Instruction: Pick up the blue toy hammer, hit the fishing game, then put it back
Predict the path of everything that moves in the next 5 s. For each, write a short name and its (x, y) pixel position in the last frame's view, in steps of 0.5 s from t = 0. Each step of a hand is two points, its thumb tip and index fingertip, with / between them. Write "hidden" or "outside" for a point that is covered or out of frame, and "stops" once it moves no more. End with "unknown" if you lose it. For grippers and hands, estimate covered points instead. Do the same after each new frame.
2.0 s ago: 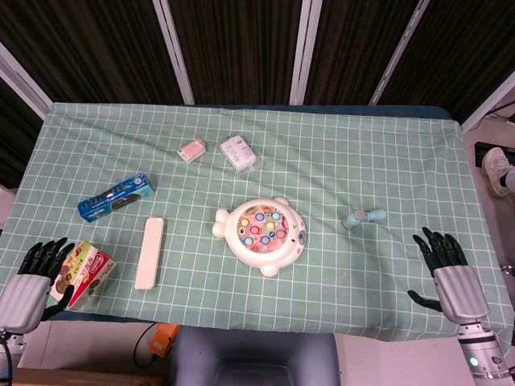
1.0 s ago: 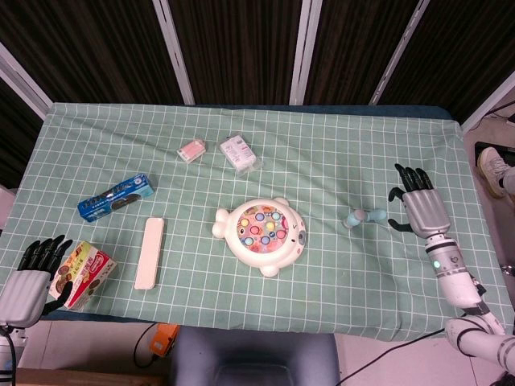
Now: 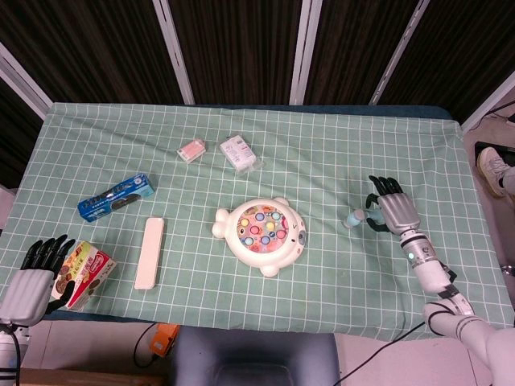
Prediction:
blue toy hammer: (365, 216) (365, 216) (365, 216) (364, 216) (364, 216) (364, 216) (364, 215) (364, 215) (365, 212) (346, 209) (304, 216)
right robot hand: (368, 219)/(368, 207) (361, 221)/(362, 208) (361, 221)/(362, 209) (361, 221)/(362, 209) (361, 220)/(363, 209) (361, 220)/(364, 208) (362, 219)/(365, 209) (362, 219)/(366, 209) (363, 217)/(366, 206) (346, 214)/(346, 202) (307, 220)/(300, 205)

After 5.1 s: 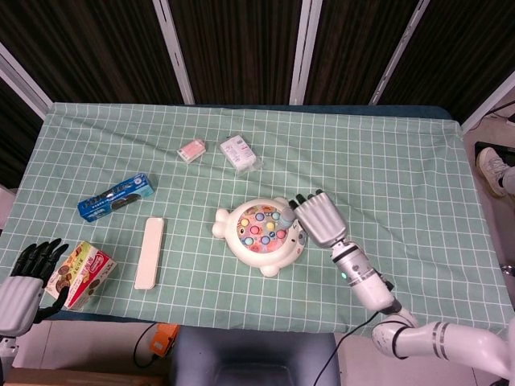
blue toy hammer: (296, 217) (284, 224) (286, 224) (285, 220) (281, 218) (300, 211) (337, 208) (358, 211) (359, 214) (361, 217) (362, 219)
right robot hand: (299, 221)/(291, 205) (286, 228)/(278, 215) (287, 229)/(280, 216) (287, 225)/(279, 211) (284, 222)/(276, 208) (303, 216)/(296, 200) (339, 214)/(335, 198) (359, 217)/(356, 201) (359, 220)/(356, 203) (360, 224)/(358, 205) (360, 223)/(360, 208)

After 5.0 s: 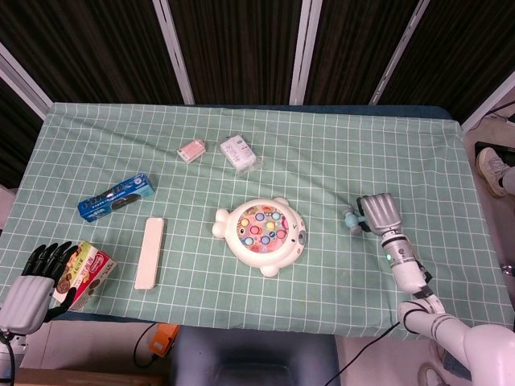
blue toy hammer: (362, 219) (362, 218) (361, 215) (360, 213) (359, 208) (359, 205) stops
right robot hand: (360, 223)/(360, 208) (360, 221)/(361, 210) (360, 220)/(360, 205) (361, 220)/(359, 199) (358, 216)/(357, 194) (358, 210)/(360, 190) (359, 206)/(363, 188) (360, 205)/(364, 187) (366, 204)/(369, 183) (384, 255)/(386, 215) (398, 295)/(401, 240)

